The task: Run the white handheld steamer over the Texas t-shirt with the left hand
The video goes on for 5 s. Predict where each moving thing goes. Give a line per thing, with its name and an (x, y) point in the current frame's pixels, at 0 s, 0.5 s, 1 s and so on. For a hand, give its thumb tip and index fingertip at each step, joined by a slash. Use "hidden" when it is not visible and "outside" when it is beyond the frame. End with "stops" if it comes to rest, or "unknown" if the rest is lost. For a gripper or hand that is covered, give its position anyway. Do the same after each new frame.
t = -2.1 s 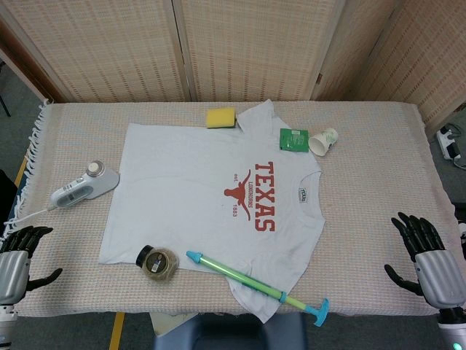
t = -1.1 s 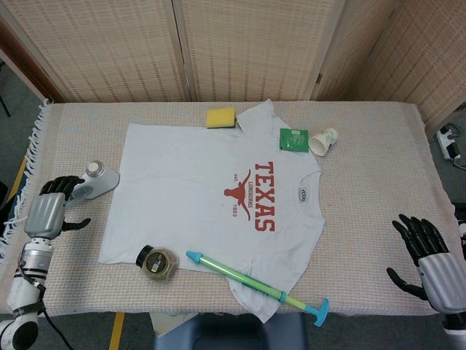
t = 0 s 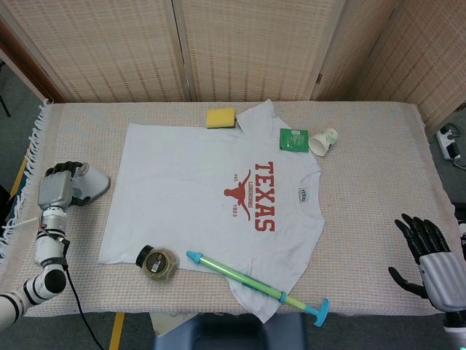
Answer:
white handheld steamer: (78, 188) (79, 192) (79, 192) (84, 190) (91, 188) (93, 178) (122, 182) (153, 197) (159, 206) (121, 192) (123, 187)
left robot hand: (90, 198)/(82, 164) (78, 198)/(71, 165) (76, 201)/(70, 169) (84, 195)/(82, 177) (91, 193)/(89, 177) (89, 184)/(88, 167) (115, 187)/(118, 171) (145, 200)/(150, 185) (152, 207)/(157, 193) (116, 194)/(117, 180) (118, 191)/(119, 176)
right robot hand: (389, 268)/(395, 220) (392, 268)/(399, 221) (392, 270)/(399, 222) (390, 270)/(398, 222) (387, 269)/(394, 221) (383, 269)/(389, 221) (381, 270)/(386, 222) stops

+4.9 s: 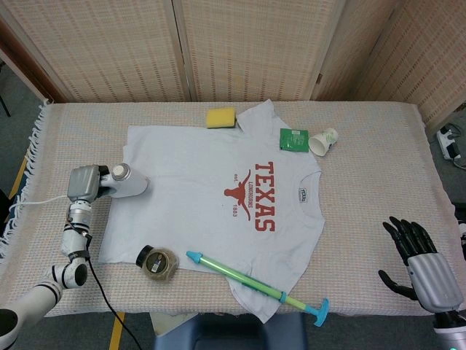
white handheld steamer: (113, 184) (162, 199) (162, 197) (125, 188) (137, 190) (172, 211) (145, 203) (113, 192) (90, 191) (86, 194) (87, 196)
left robot hand: (108, 189)/(108, 174) (155, 201)/(159, 187) (154, 200)/(159, 184) (118, 192)/(118, 177) (131, 194)/(134, 179) (162, 212)/(169, 198) (138, 204)/(143, 190) (106, 194)/(109, 179) (84, 192)/(83, 177) (79, 197)/(72, 164) (78, 201)/(67, 158)

